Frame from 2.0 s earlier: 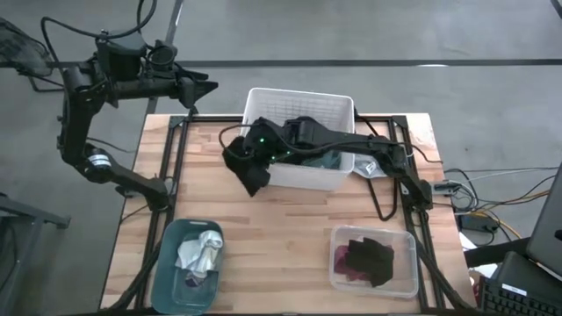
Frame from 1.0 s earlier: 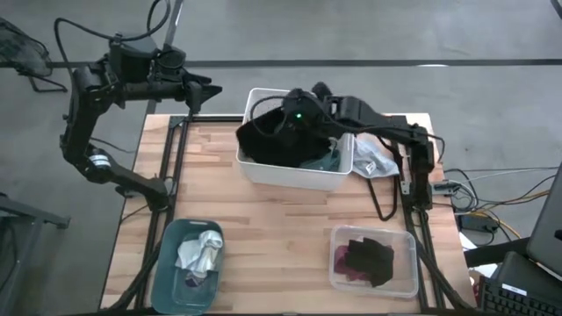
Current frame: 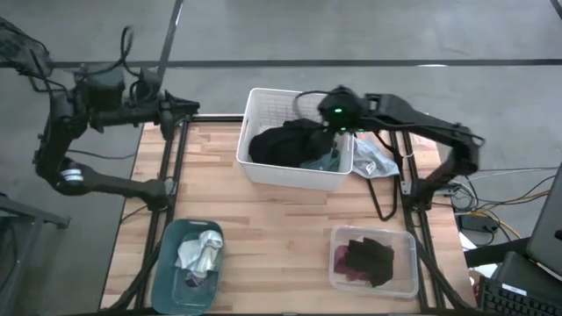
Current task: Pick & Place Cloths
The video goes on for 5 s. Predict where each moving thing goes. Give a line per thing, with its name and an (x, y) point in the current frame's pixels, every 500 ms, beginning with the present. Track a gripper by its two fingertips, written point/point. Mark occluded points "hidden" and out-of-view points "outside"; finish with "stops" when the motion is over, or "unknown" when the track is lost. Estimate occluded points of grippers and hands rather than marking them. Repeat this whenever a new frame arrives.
robot's left gripper: (201, 103)/(201, 104) (198, 132)/(198, 132) (198, 145)/(198, 145) (201, 154)/(201, 155) (215, 164)/(215, 165) (224, 173)/(224, 173) stops
robot's right gripper: (314, 128)/(321, 120) (355, 145)/(362, 140) (373, 160)/(380, 158) (378, 170)/(387, 170) (371, 172)/(382, 173) (363, 171)/(375, 170) (359, 177)/(370, 174) (362, 181)/(371, 178) (359, 183)/(369, 180) (355, 180)/(366, 180) (351, 186)/(360, 185)

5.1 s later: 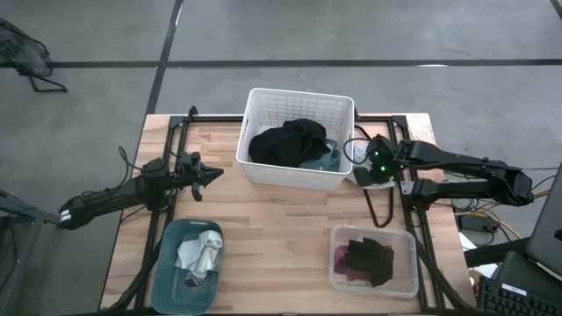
light grey cloth: (370, 165) (367, 168) (365, 166) (364, 164) (364, 162) (363, 157) (372, 143) (371, 147) (379, 203) (384, 249) (375, 256)
robot's right gripper: (356, 185)/(365, 184) (368, 187)/(378, 184) (370, 191)/(380, 186) (366, 191)/(374, 186) (367, 181)/(367, 181) (369, 152)/(369, 152) (381, 136)/(381, 136) (377, 141)/(377, 141) (378, 200)/(378, 200) (395, 246)/(395, 246) (373, 260)/(373, 260)

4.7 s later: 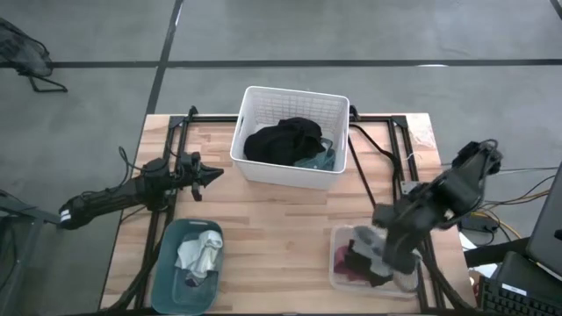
light grey cloth: (380, 251) (371, 259) (367, 263) stops
robot's right gripper: (388, 250)/(388, 250) (373, 264)/(373, 264) (381, 262)/(381, 262) (381, 265)/(381, 263) (371, 248)/(373, 234) (335, 190)/(335, 190) (356, 168)/(356, 168) (360, 162)/(360, 162) (356, 174)/(356, 174) (359, 178)/(359, 178) (357, 180)/(357, 180)

